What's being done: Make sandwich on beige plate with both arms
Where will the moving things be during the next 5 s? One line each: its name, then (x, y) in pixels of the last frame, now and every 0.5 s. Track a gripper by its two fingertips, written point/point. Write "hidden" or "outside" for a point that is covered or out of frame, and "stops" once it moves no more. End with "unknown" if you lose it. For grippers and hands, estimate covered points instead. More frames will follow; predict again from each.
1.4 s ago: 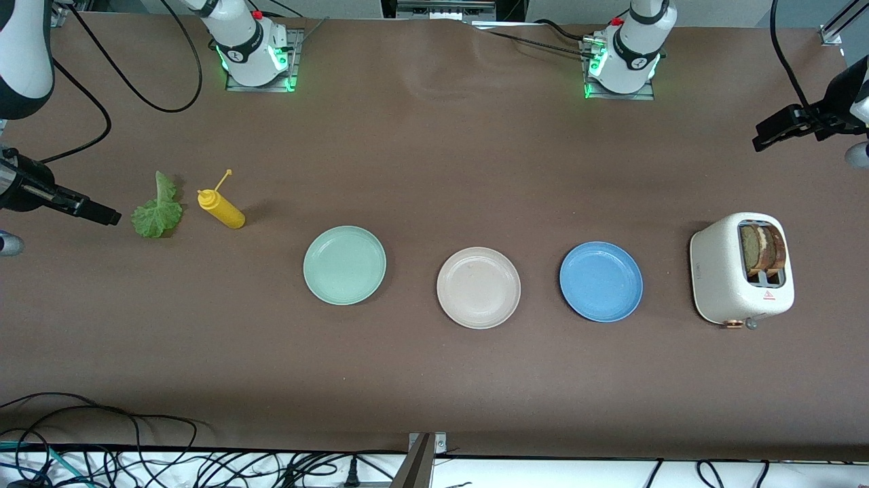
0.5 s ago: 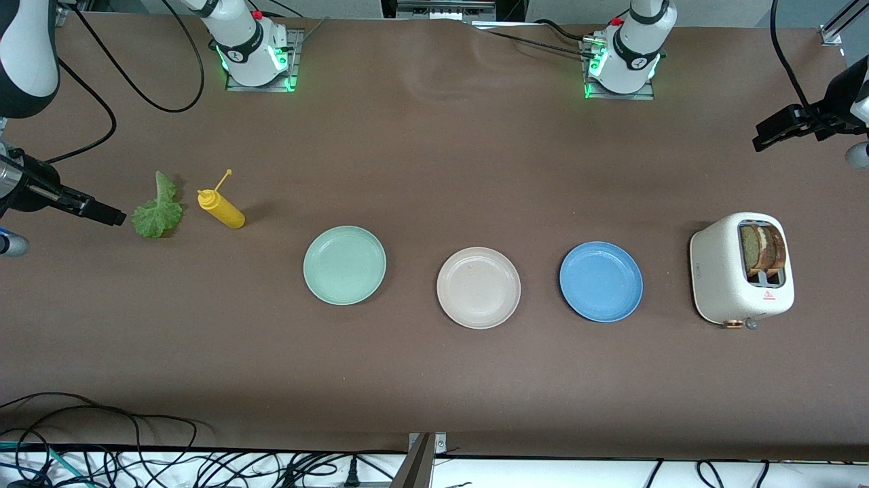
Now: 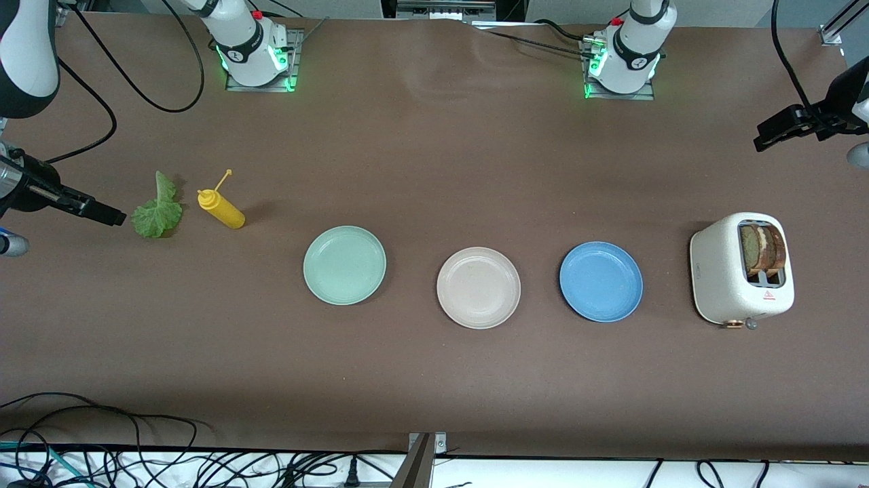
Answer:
robot's left gripper: (758, 145)/(815, 135) (759, 145)/(816, 135) (759, 145)/(816, 135) (759, 145)/(816, 135) (759, 145)/(816, 135) (759, 145)/(816, 135) (759, 145)/(816, 135) (759, 145)/(816, 135) (761, 145)/(818, 135) (768, 169)/(823, 156) (766, 188)/(818, 175)

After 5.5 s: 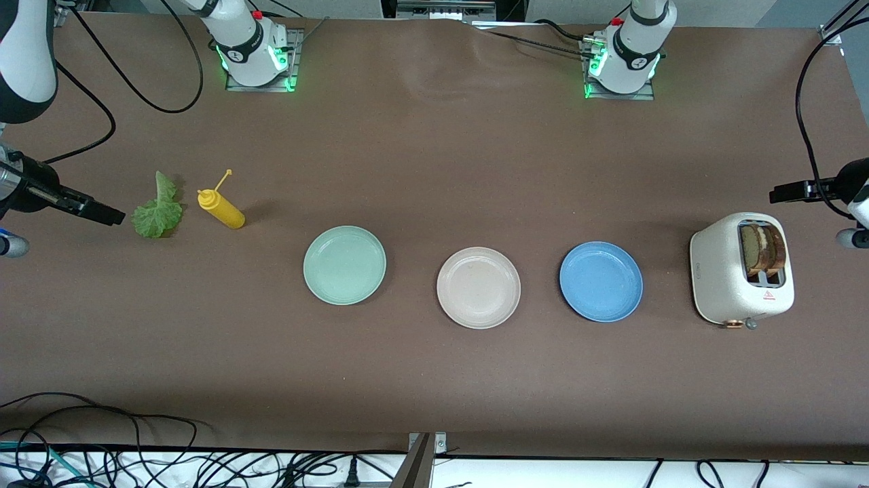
slice of bread: (751, 251) (751, 251) (751, 251) (751, 251) (751, 251) (751, 251) (750, 251) (751, 251) (758, 246) (774, 233) (774, 226)
robot's left gripper: (773, 196)/(824, 194) (751, 215)/(798, 215) (734, 224)/(778, 225) (742, 230)/(785, 231) (739, 231)/(780, 233) (733, 233)/(773, 234) (737, 234)/(763, 234) (748, 234)/(753, 234) (761, 230)/(764, 231) (788, 208)/(791, 208) (803, 191)/(807, 191)

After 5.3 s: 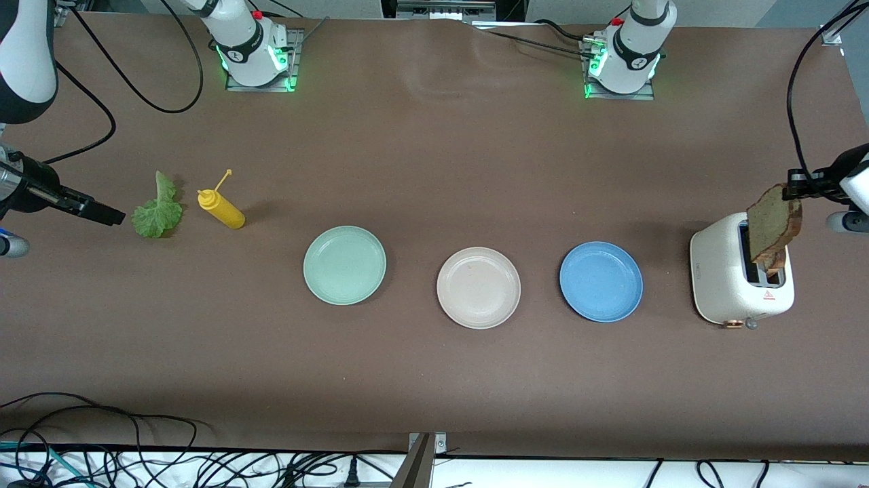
slice of bread: (774, 222) (681, 239) (579, 258) (528, 266) (483, 272) (471, 278) (476, 282) (485, 286) stops
robot's left gripper: (786, 194)/(790, 194) (712, 206)/(715, 206) (594, 236)/(596, 236) (515, 251)/(517, 251) (483, 252)/(486, 252) (477, 260)/(480, 260) (479, 262)/(482, 262) (488, 271)/(507, 271) (502, 275)/(529, 273) (535, 279)/(567, 280) (648, 266)/(683, 266)
robot's right gripper: (75, 199)/(119, 218) (75, 199)/(119, 218) (75, 199)/(119, 218) (75, 199)/(119, 218) (83, 200)/(127, 217) (98, 206)/(143, 208) (90, 206)/(124, 188) (82, 199)/(113, 182) (101, 206)/(133, 202) (128, 204)/(160, 205) (134, 205)/(166, 206)

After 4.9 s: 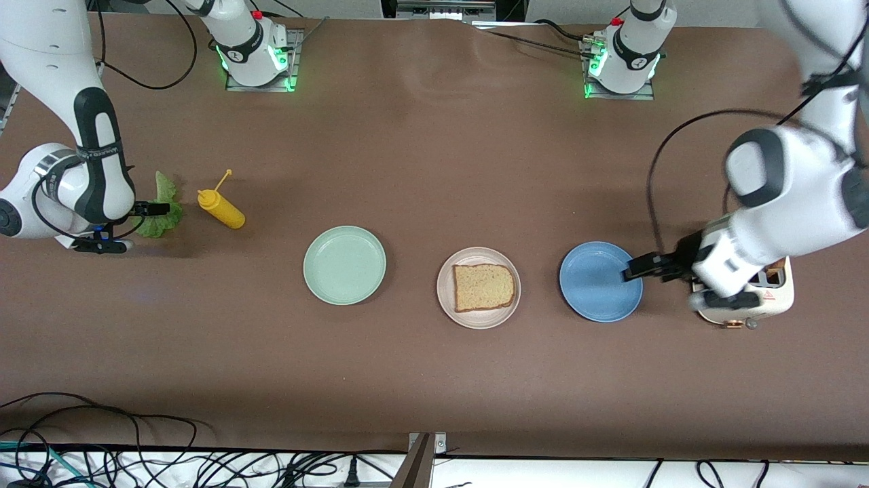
robot's left gripper: (622, 276)/(657, 277) (708, 213)/(752, 214) (762, 132)/(816, 131) (755, 128)/(809, 127) (755, 129)/(809, 128) (755, 130)/(809, 128) (770, 132)/(824, 129) stops
robot's right gripper: (134, 205)/(166, 206) (144, 204)/(162, 205) (154, 203)/(155, 204) (149, 204)/(149, 204) (139, 205)/(139, 205) (141, 206)/(145, 206) (128, 204)/(155, 207) (131, 199)/(163, 204) (138, 198)/(169, 203) (151, 198)/(171, 201) (160, 199)/(166, 200)

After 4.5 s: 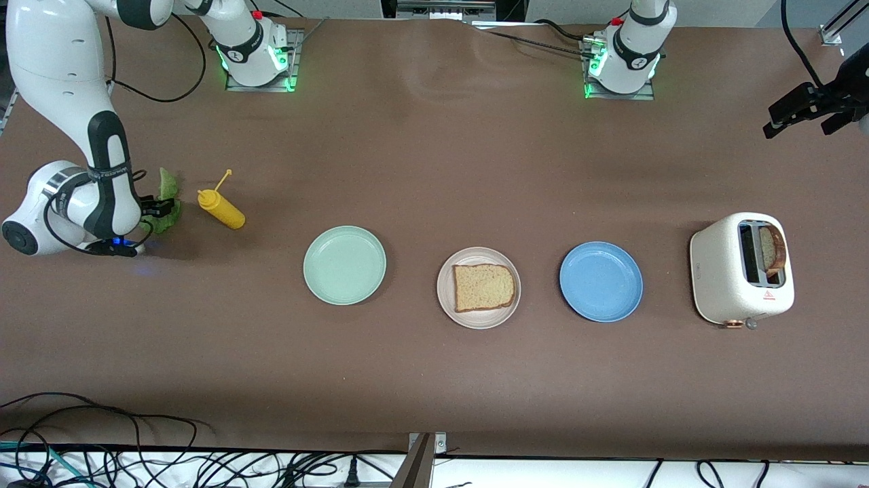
green lettuce leaf: (160, 205) (148, 207) (136, 209) (117, 218) (186, 238) (314, 266) (405, 282) (455, 280) (469, 288) (475, 285) (480, 290)
robot's right gripper: (151, 198)/(171, 201) (160, 199)/(166, 200) (145, 202)/(150, 203) (112, 207)/(117, 206) (181, 228)/(187, 226) (309, 259)/(315, 256) (395, 278)/(399, 274) (445, 279)/(449, 275) (463, 295)/(466, 291) (471, 289)/(474, 285) (469, 290)/(478, 280)

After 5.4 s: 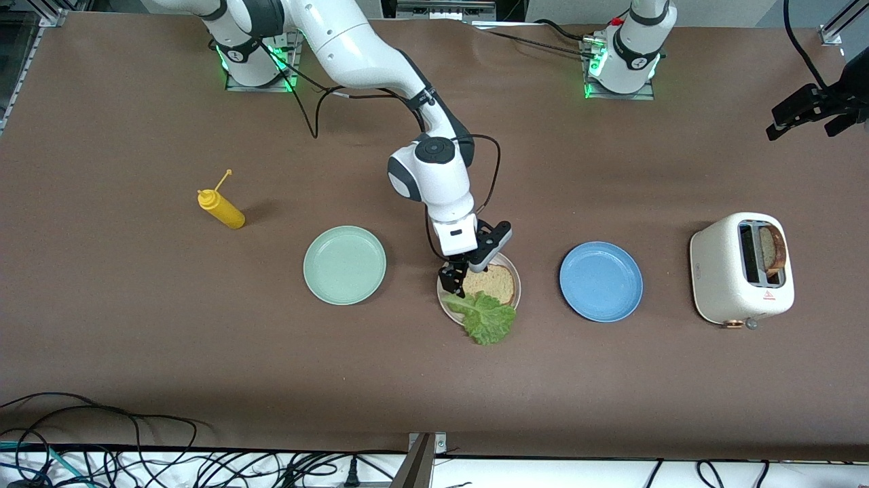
robot's right gripper: (462, 295)/(483, 271) (459, 296)/(484, 270) (398, 276)/(434, 252) (227, 250)/(282, 237) (102, 222)/(159, 211) (86, 219)/(138, 205) (95, 224)/(145, 210) (96, 225)/(145, 211) (94, 226)/(140, 214) (106, 229)/(141, 215) (140, 245)/(162, 217)

